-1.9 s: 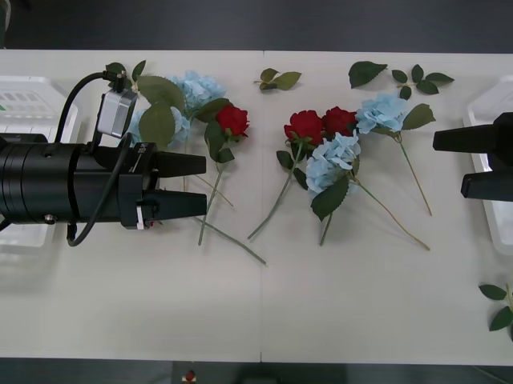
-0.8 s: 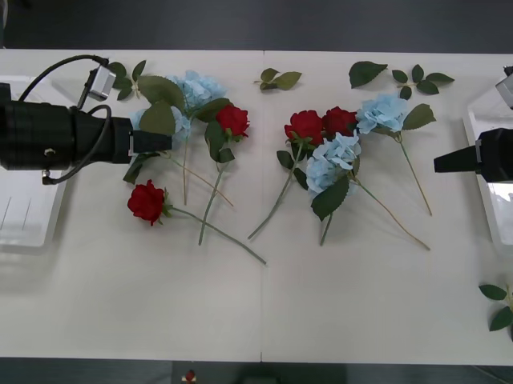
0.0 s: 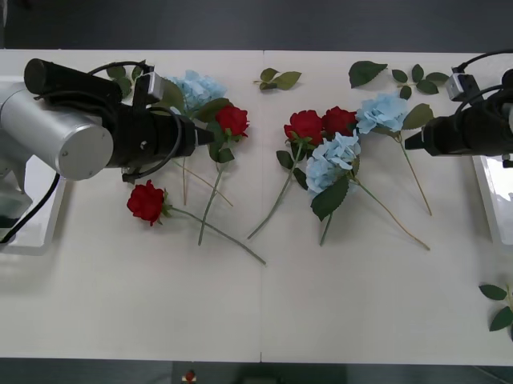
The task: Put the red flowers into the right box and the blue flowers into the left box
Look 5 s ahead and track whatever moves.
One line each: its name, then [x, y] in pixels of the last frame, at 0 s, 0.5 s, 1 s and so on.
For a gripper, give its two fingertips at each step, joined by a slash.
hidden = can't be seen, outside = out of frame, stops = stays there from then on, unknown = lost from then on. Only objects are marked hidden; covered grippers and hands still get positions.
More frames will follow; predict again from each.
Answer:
blue hydrangea: [394, 133] [394, 133] [394, 133] [393, 130] [406, 111] [426, 87] [431, 91] [436, 94] [421, 100] [376, 110] [357, 111]
blue hydrangea: [159, 144] [159, 144] [159, 144] [159, 144] [159, 144] [157, 143] [151, 135] [145, 128] [139, 131] [135, 147] [136, 150]
blue hydrangea: [187, 110] [187, 110] [187, 110] [187, 110] [187, 110] [186, 110] [181, 108] [176, 107] [174, 108] [177, 115] [181, 118]
red rose: [223, 152] [223, 152] [223, 152] [223, 152] [223, 152] [221, 154] [214, 162] [206, 170] [201, 174] stops
red rose: [172, 213] [172, 213] [172, 213] [172, 213] [172, 213] [170, 213] [163, 215] [156, 217] [151, 218] stops
robot's left gripper: [209, 138]/[170, 146] [194, 152]/[148, 161] [170, 165]/[126, 177] [164, 146]/[121, 159] [192, 144]/[153, 157] [199, 158]/[163, 168] [183, 163]/[179, 164] [175, 160]/[175, 160] [139, 150]/[139, 150] [152, 137]/[131, 141] [200, 174]/[160, 167]
robot's right gripper: [410, 144]/[451, 144] [395, 154]/[435, 151] [380, 154]/[411, 152] [393, 152]/[393, 152] [405, 132]/[405, 132] [422, 113]/[422, 113] [425, 127]/[425, 127] [414, 140]/[414, 139] [372, 152]/[372, 152] [336, 154]/[336, 154] [316, 160]/[316, 160]

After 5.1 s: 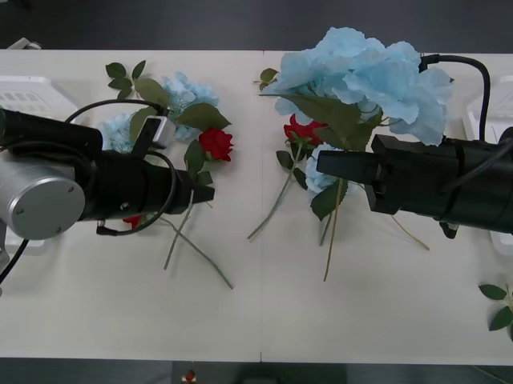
blue hydrangea: [354, 110] [359, 106] [361, 104] [361, 104] [361, 104] [358, 101] [320, 93] [175, 66] [46, 60] hidden hidden
robot's left gripper: [209, 192]/[170, 183] [233, 254]/[211, 213] [314, 290]/[288, 232] [355, 290]/[322, 237] [355, 256]/[336, 228] [345, 241]/[345, 241] [321, 231]/[321, 231] [196, 173]/[195, 173] [31, 168]/[31, 168] outside outside
robot's right gripper: [317, 158]/[317, 158] [318, 154]/[318, 154] [318, 152]/[318, 152] [318, 152]/[318, 152] [318, 152]/[318, 152] [318, 151]/[318, 151] [319, 158]/[319, 144] [326, 169]/[332, 145] [400, 213]/[415, 189] [388, 211]/[412, 183] [365, 205]/[390, 179]

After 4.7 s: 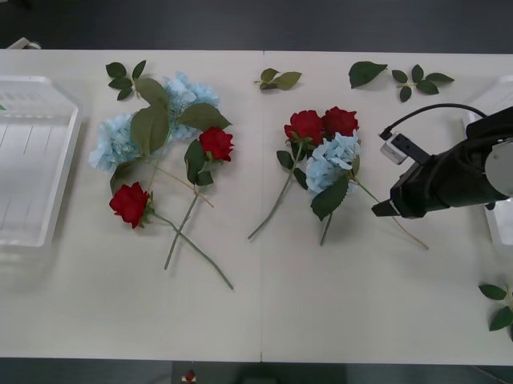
blue hydrangea: [346, 179] [346, 179] [347, 180] [347, 176] [347, 165] [340, 126] [334, 104] [314, 116] [309, 119] [307, 121] [305, 123]
robot's left gripper: outside outside outside [26, 174]/outside [125, 155]/[88, 162] [144, 146]/[113, 165] [124, 153]/[95, 175] [133, 132]/[105, 154] [145, 149]/[108, 162] [136, 185]/[104, 180] [191, 253]/[181, 222]
robot's right gripper: [375, 209]/[400, 181] [356, 199]/[382, 174] [350, 193]/[365, 179] [358, 186]/[358, 186] [354, 182]/[354, 181] [339, 137]/[339, 137] [320, 129]/[320, 129] [295, 143]/[295, 143] [294, 152]/[294, 152] stops

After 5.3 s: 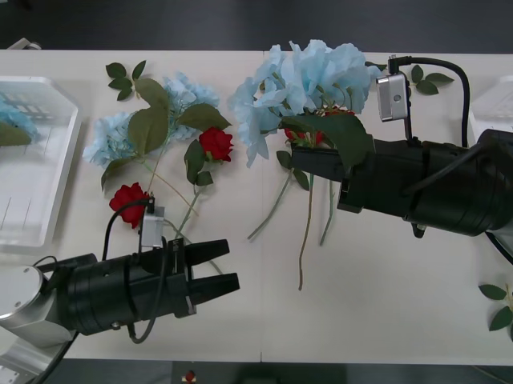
blue hydrangea: [305, 122] [305, 122] [305, 121] [302, 120] [275, 113] [177, 91] [60, 83] hidden [3, 136] [8, 137] [20, 153]
robot's left gripper: [238, 279]/[230, 248] [314, 267]/[296, 234] [339, 232]/[319, 209] [328, 219]/[328, 219] [310, 215]/[310, 214] [192, 173]/[192, 172] [35, 153]/[35, 153] outside outside outside outside
robot's right gripper: [291, 153]/[291, 153] [291, 153]/[291, 153] [291, 153]/[291, 152] [291, 153]/[291, 152] [288, 156]/[293, 148] [297, 162]/[313, 146] [318, 169]/[349, 165] [343, 162]/[380, 165] [331, 156]/[369, 163] [324, 153]/[361, 160] [332, 156]/[346, 158]

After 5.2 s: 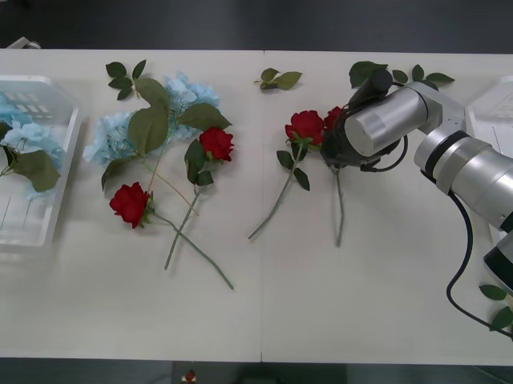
blue hydrangea: [131, 150] [131, 150] [131, 150] [131, 150] [131, 150] [131, 151] [132, 151] [133, 149] [134, 146] [101, 116] [68, 86]
red rose: [337, 154] [353, 138] [374, 120] [474, 100] hidden hidden [506, 126] hidden [507, 126] stops
robot's left gripper: outside [61, 163]/[25, 167] [135, 148]/[97, 162] [127, 134]/[89, 157] [128, 130]/[93, 153] [149, 145]/[111, 166] [146, 156]/[109, 176] [155, 138]/[121, 156] [141, 147]/[137, 149] [129, 141]/[128, 141] [6, 68]/[5, 68]
robot's right gripper: [338, 157]/[340, 157] [338, 154]/[339, 154] [373, 126]/[373, 126] [499, 107]/[499, 107] outside outside outside [415, 153]/[463, 164] [314, 153]/[354, 169] [291, 144]/[329, 158] [270, 149]/[307, 162]

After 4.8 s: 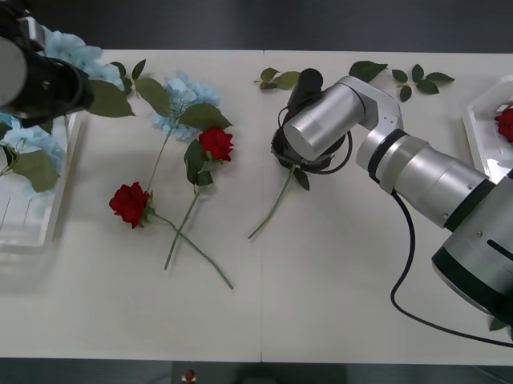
blue hydrangea: [68, 86] hidden hidden hidden [8, 172] [10, 170] [10, 170] [10, 170] hidden [10, 170] [10, 170]
red rose: [295, 157] [295, 157] [297, 160] [324, 142] [407, 114] hidden hidden hidden hidden hidden hidden
robot's left gripper: [75, 103]/[74, 103] outside outside outside outside outside [101, 127]/[66, 124] [123, 188]/[81, 204] [126, 190]/[82, 214] [152, 194]/[113, 219] [160, 204]/[122, 226]
robot's right gripper: [275, 150]/[312, 164] [282, 153]/[307, 162] [295, 158]/[296, 158] [313, 143]/[313, 143] [439, 114]/[439, 114] outside outside outside outside [451, 124]/[493, 118] [430, 161]/[462, 138]

